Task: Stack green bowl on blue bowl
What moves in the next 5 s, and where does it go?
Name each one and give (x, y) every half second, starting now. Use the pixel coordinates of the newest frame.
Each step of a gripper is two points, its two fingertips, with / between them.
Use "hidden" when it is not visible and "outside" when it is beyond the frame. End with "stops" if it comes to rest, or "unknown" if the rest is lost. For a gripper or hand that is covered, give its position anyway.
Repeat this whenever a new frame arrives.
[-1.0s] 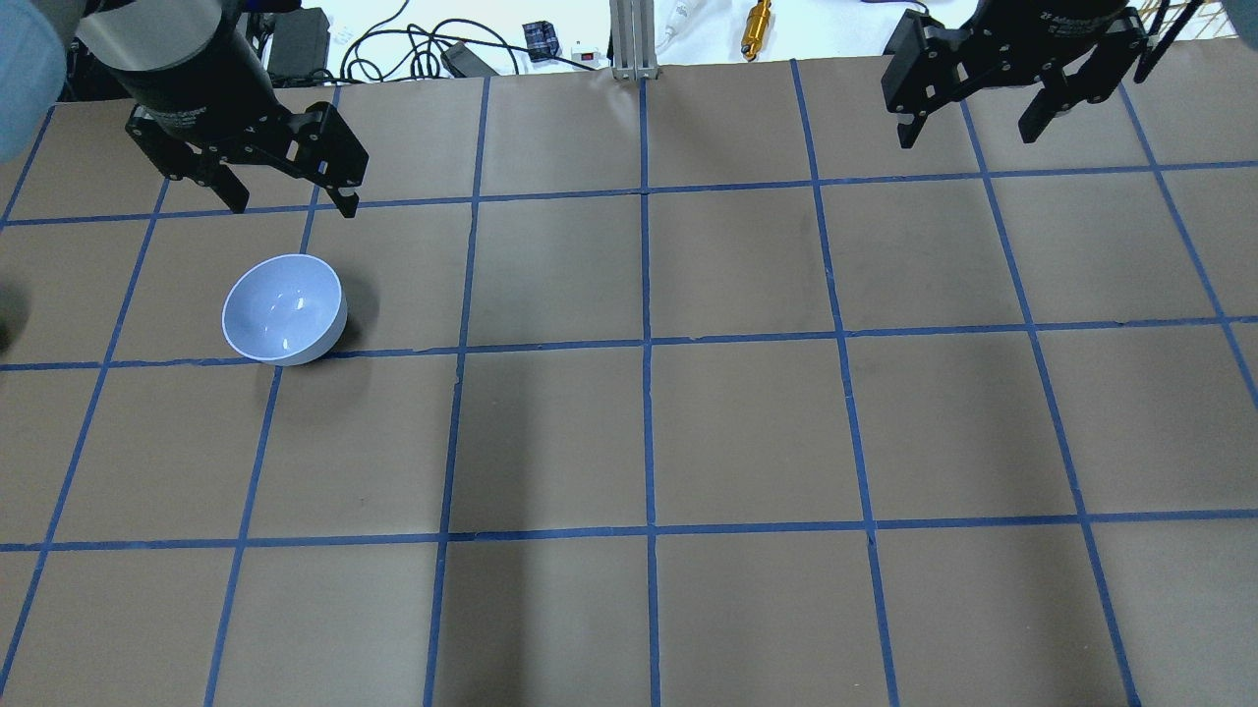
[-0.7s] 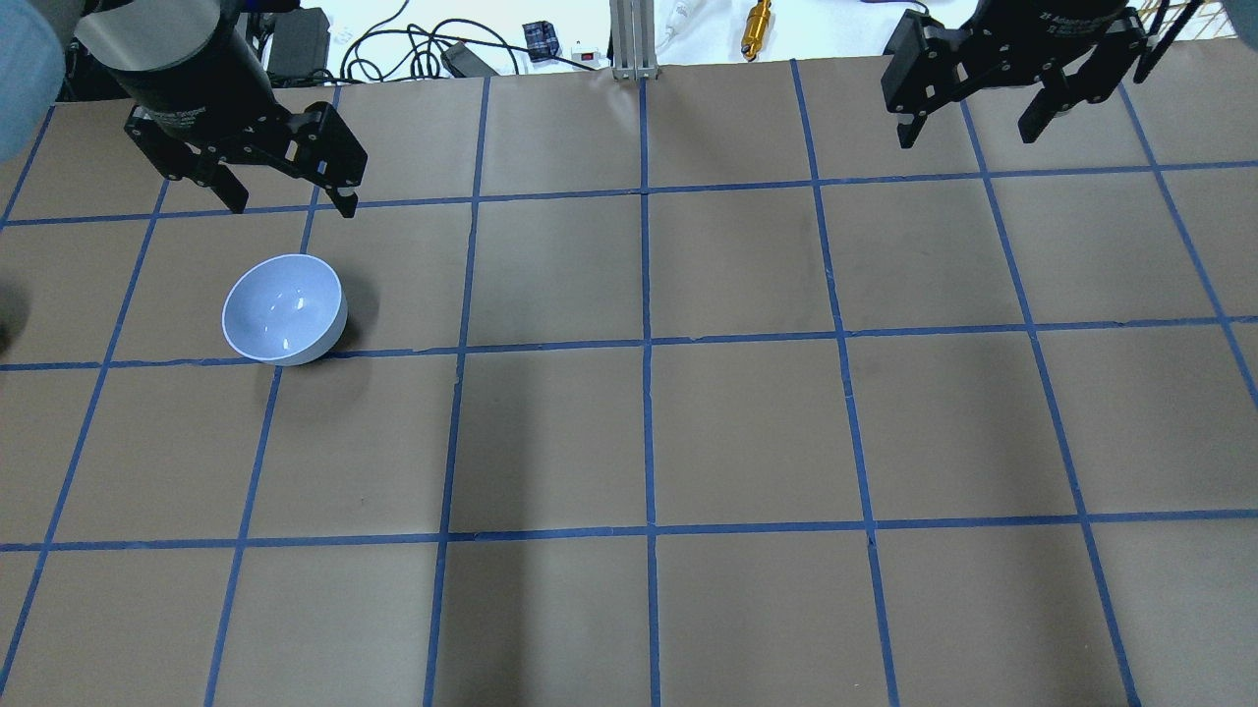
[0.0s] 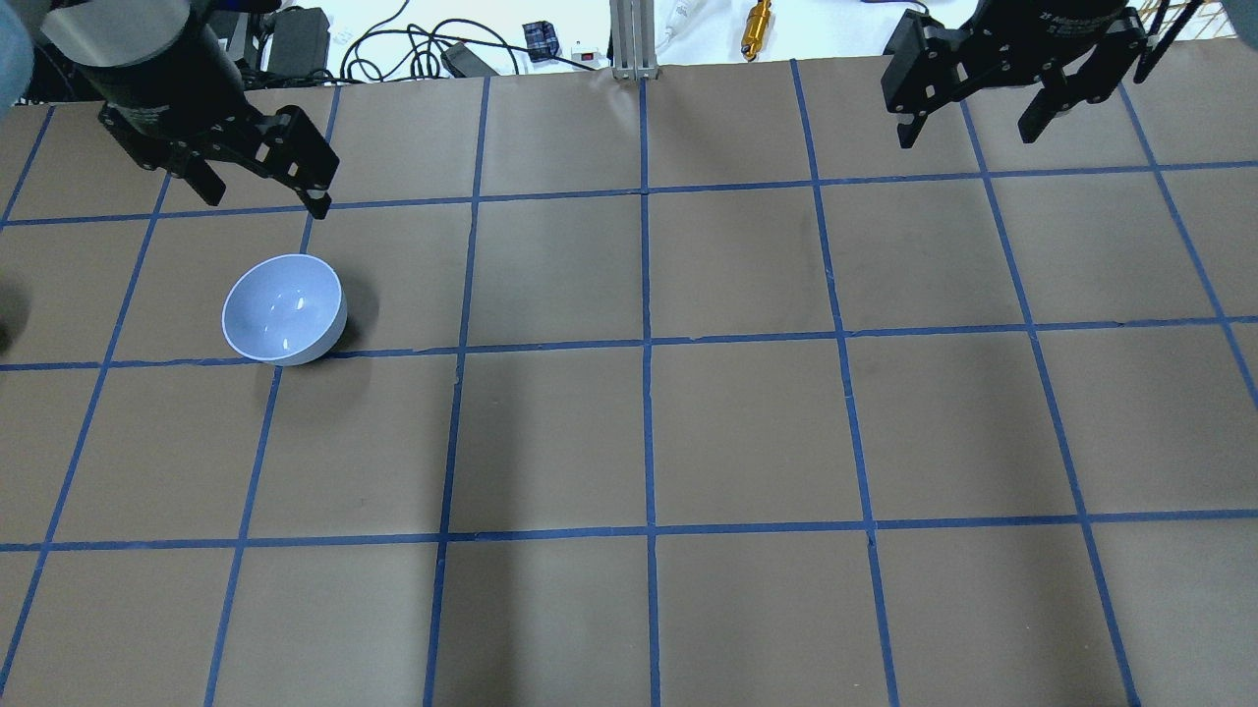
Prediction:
robot's left gripper: (216, 199)/(314, 213) (11, 225)/(82, 260) outside outside outside outside outside outside outside outside (75, 265)/(74, 269)

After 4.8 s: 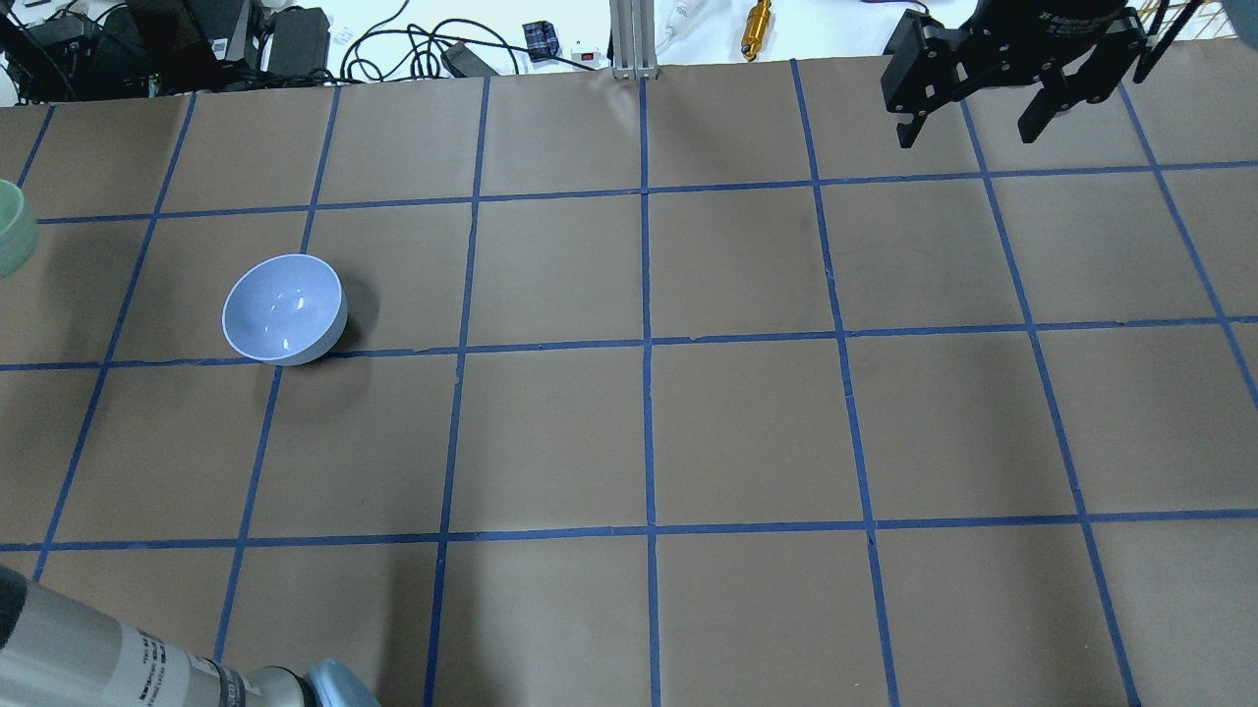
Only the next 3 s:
green bowl: (0, 228) (177, 235) (234, 267) (275, 303) stops
robot's left gripper: (23, 271)/(21, 275) (173, 286)/(173, 290) (247, 343)/(247, 347) (260, 338)/(260, 358) (228, 267)/(234, 331) (157, 248)/(186, 305) (227, 251)/(307, 283)

